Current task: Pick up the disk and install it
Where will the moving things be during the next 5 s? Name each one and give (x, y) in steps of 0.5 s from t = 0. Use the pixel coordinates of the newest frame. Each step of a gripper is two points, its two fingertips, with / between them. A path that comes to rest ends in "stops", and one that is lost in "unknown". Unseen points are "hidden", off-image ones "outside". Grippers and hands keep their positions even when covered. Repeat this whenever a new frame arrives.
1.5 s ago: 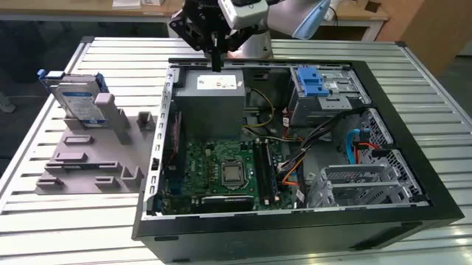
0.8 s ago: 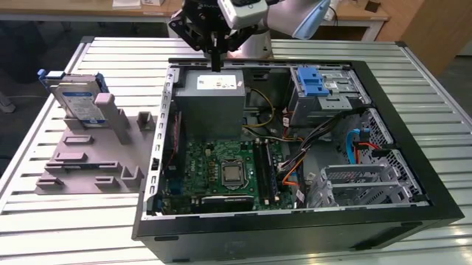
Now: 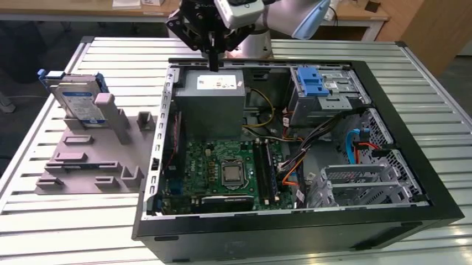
gripper: (216, 70)/(216, 70) (213, 68)/(212, 68) (209, 66)/(209, 66) (202, 66)/(202, 66) (200, 67)/(200, 67) (194, 67)/(193, 67) (188, 67)/(188, 67) (184, 66)/(183, 66) (178, 66)/(178, 66) (172, 65)/(171, 65) (165, 63)/(165, 63)

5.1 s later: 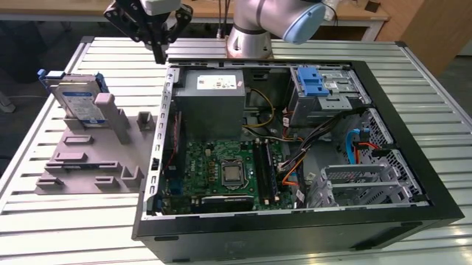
gripper: (164, 62)/(164, 62) (158, 61)/(158, 61) (153, 60)/(153, 60) (148, 59)/(148, 59) (143, 59)/(143, 59) (139, 58)/(138, 58) (134, 57)/(134, 57) (129, 57)/(129, 57) (125, 56)/(124, 56) (120, 56)/(120, 56) (115, 55)/(115, 55)

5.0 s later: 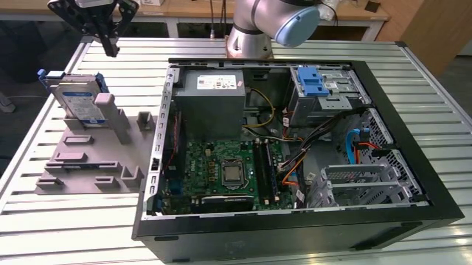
gripper: (115, 55)/(115, 55) (111, 55)/(110, 55) (106, 54)/(106, 54) (101, 54)/(100, 54) (95, 54)/(95, 54) (94, 54)/(94, 54) (94, 54)/(94, 54) stops

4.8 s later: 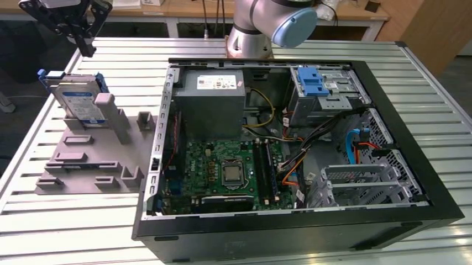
gripper: (91, 55)/(91, 55) (89, 56)/(89, 56) (87, 56)/(86, 56) (85, 56)/(84, 56) (83, 56)/(83, 56) (81, 57)/(81, 57) (80, 57)/(79, 57) (78, 57)/(78, 57) (76, 58)/(76, 58) (75, 58)/(74, 58) (72, 58)/(71, 58)

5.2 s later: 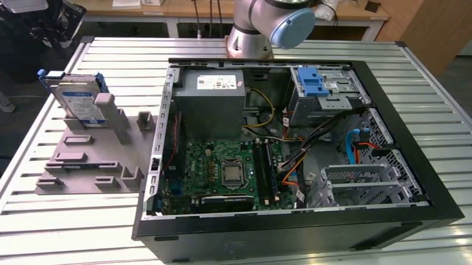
gripper: (69, 58)/(68, 58) (61, 59)/(61, 59) (50, 59)/(50, 59) (43, 60)/(42, 60) stops

